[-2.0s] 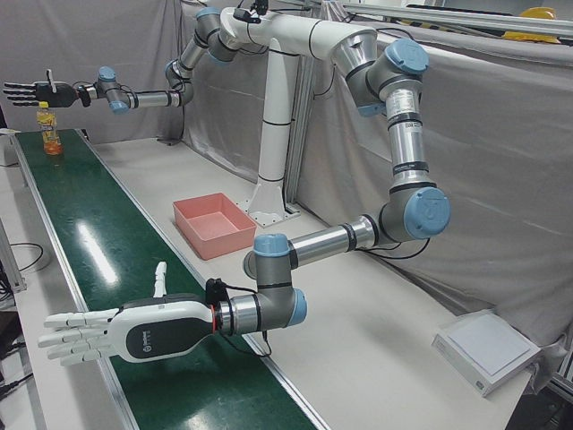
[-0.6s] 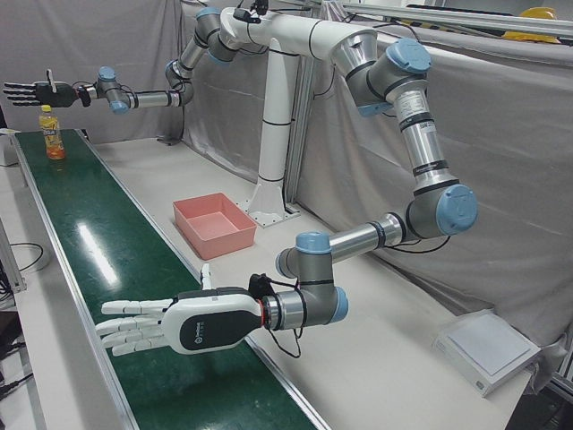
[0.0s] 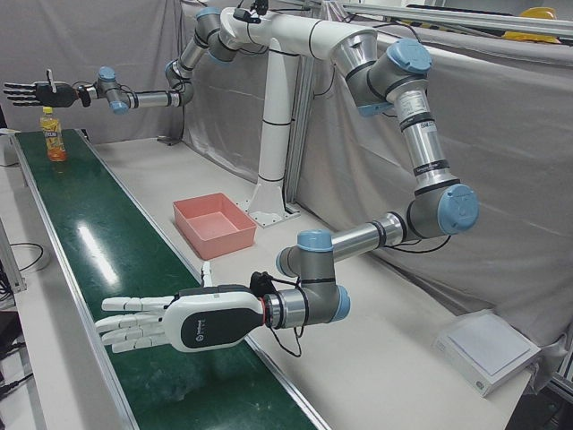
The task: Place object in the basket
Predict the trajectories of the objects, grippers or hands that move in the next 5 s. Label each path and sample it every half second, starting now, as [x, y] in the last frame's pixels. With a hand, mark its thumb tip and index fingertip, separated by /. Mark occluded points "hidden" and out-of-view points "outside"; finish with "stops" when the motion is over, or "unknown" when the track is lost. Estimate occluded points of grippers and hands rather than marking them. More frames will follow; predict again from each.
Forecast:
yellow-capped tea bottle: [53, 135] [54, 137] [55, 138] [56, 140] [57, 142] [58, 143] [59, 145] [60, 147] [62, 149] stops
right robot hand: [207, 262]/[103, 305] [213, 267]/[113, 311] [220, 272]/[123, 318] [224, 273]/[129, 320] [228, 273]/[133, 320] [231, 273]/[138, 320] [231, 273]/[138, 320] [229, 273]/[137, 317] [227, 273]/[135, 314] [224, 272]/[133, 312] [221, 271]/[128, 312]

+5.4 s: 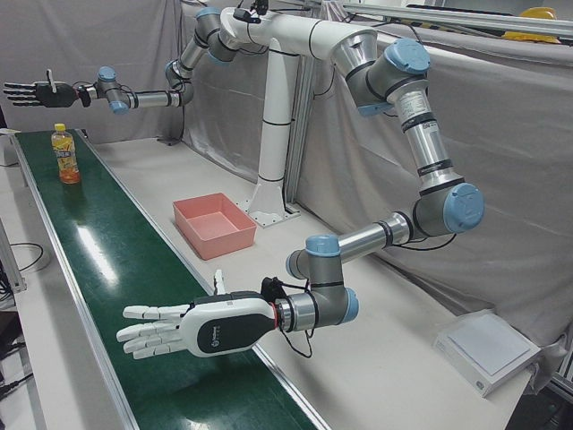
yellow-capped tea bottle: [65, 154] [67, 156] [68, 158] [69, 160] [70, 162] [72, 164] [73, 167] [74, 169] [76, 171] [77, 173] [79, 176]

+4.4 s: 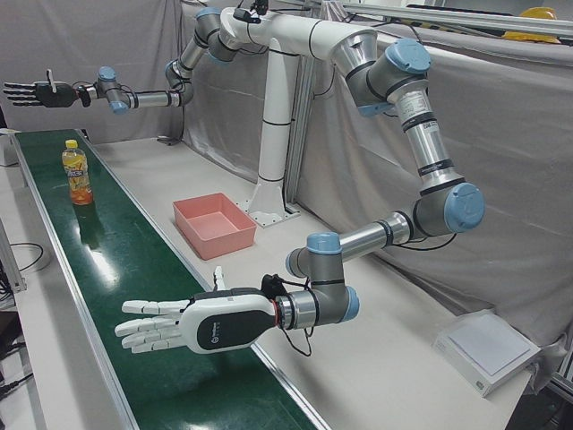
yellow-capped tea bottle: [77, 173] [79, 175] [80, 178] [82, 180] [84, 183] [85, 186] [86, 189] [89, 192] [91, 196] [93, 199] [95, 203]
right robot hand: [218, 267]/[123, 306] [218, 264]/[122, 307] [218, 261]/[122, 307] [216, 258]/[118, 302] [210, 250]/[110, 288] [194, 223]/[91, 250] [177, 199]/[72, 217] [162, 189]/[57, 209] [155, 190]/[52, 210] [150, 195]/[52, 216] [144, 193]/[48, 214]

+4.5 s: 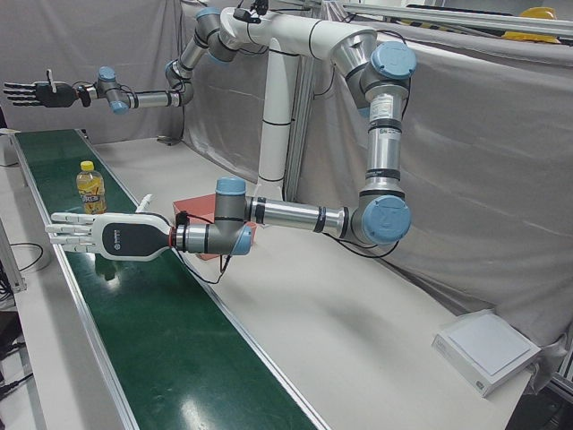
yellow-capped tea bottle: [93, 200] [95, 203] [97, 206] [98, 209] [98, 211] [98, 213] [102, 205] [116, 193] [144, 176] [167, 161] [171, 162]
right robot hand: [149, 195]/[52, 217] [144, 193]/[47, 214] [138, 190]/[43, 210] [132, 188]/[43, 207] [128, 189]/[59, 202] [123, 190]/[75, 196] [114, 185]/[85, 189] [121, 175]/[103, 178] [150, 160]/[134, 162] [174, 147]/[160, 148] [179, 149]/[164, 150]

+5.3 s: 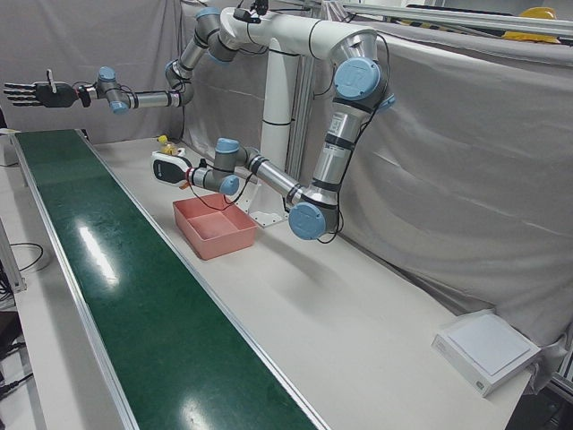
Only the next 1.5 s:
yellow-capped tea bottle: [174, 163] [182, 180] [190, 196] [198, 213]
right robot hand: [182, 150]/[167, 150] [189, 151]/[160, 150] [197, 152]/[153, 150] [205, 153]/[146, 150]

